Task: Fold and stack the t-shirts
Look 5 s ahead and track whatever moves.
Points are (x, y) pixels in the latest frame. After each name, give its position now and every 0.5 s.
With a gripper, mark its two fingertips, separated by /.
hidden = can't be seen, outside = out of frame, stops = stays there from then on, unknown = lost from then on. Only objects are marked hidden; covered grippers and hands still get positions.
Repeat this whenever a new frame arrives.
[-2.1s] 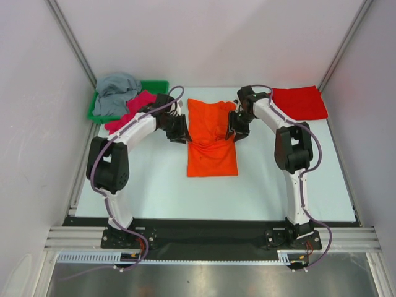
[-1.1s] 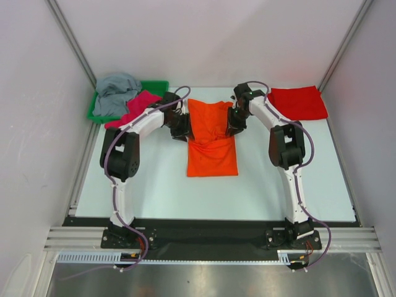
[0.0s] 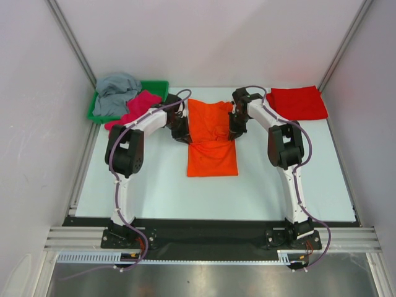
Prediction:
robot's left gripper: (191, 143)/(192, 143) (192, 137)/(192, 137) (189, 136)/(192, 135) (185, 143)/(190, 142) (199, 165)/(200, 165) (191, 178)/(193, 177) (182, 178)/(193, 174) (187, 179)/(195, 174) (189, 177)/(194, 174) (190, 176)/(195, 172) (190, 175)/(190, 175)
robot's right gripper: (229, 140)/(230, 140) (232, 139)/(232, 139) (231, 132)/(236, 133) (238, 141)/(244, 142) (232, 164)/(232, 164) (236, 171)/(236, 171) (236, 174)/(245, 177) (234, 173)/(239, 176) (234, 172)/(239, 176) stops

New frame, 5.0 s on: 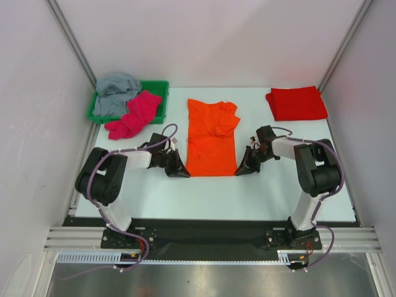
orange t-shirt: (212, 139) (212, 161) (212, 157) (212, 154) (213, 149) (213, 149) (213, 149) (213, 149) (213, 149) stops
robot's left gripper: (189, 175)/(189, 175) (185, 197)/(185, 197) (187, 183)/(187, 183) (187, 145)/(187, 145) (194, 129)/(194, 129) (195, 131)/(195, 131) (185, 123)/(193, 121) (201, 130)/(201, 130) (200, 134)/(200, 134) (193, 130)/(193, 130) (188, 134)/(190, 133)
robot's right gripper: (236, 174)/(236, 174) (240, 197)/(240, 197) (241, 192)/(241, 192) (236, 143)/(236, 143) (238, 134)/(238, 134) (237, 134)/(237, 134) (237, 118)/(243, 121) (230, 136)/(230, 136) (231, 138)/(231, 138) (241, 132)/(242, 133) (242, 143)/(257, 152)

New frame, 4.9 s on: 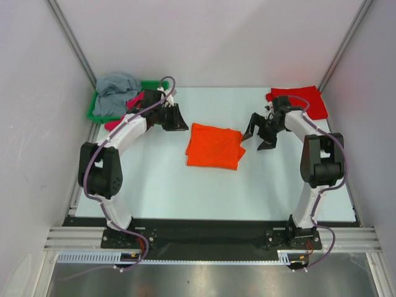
orange t-shirt: (214, 146) (214, 146) (214, 146) (214, 146) (213, 146) (216, 141) (234, 121) (252, 113) (269, 106) (277, 93) (279, 92)
robot's left gripper: (186, 129)/(189, 129) (196, 147)/(198, 147) (194, 151)/(197, 150) (194, 151)/(196, 151) (193, 155)/(196, 155) (190, 144)/(194, 143) (183, 152)/(187, 152) (178, 166)/(182, 166) (178, 169)/(182, 168) (178, 171)/(181, 171) (178, 172)/(181, 172)
robot's right gripper: (243, 140)/(257, 149) (238, 146)/(251, 155) (238, 146)/(247, 154) (226, 146)/(233, 153) (228, 148)/(229, 149) (232, 139)/(232, 139) (246, 112)/(246, 112) (269, 104)/(269, 104) (280, 91)/(280, 91) (286, 82)/(286, 82) (288, 82)/(288, 82)

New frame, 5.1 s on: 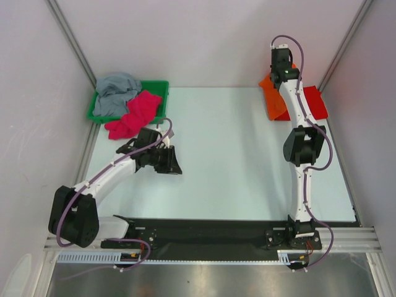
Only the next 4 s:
orange t-shirt: (280, 92) (283, 91) (286, 91) (291, 95) (293, 101) (295, 101) stops
robot's left gripper: (178, 173)/(181, 172) (178, 173)/(181, 173) (178, 173)/(181, 173) (178, 172)/(182, 172) (179, 173)/(183, 172) (179, 174)/(183, 173) (177, 173)/(181, 172) (187, 162)/(191, 161) (177, 169)/(188, 169)
robot's right gripper: (289, 82)/(289, 82) (291, 79)/(291, 79) (297, 80)/(297, 80) (297, 87)/(297, 87) (304, 91)/(304, 91) (307, 96)/(307, 96) (300, 91)/(318, 89) (273, 96)/(293, 99) (259, 157)/(273, 167)

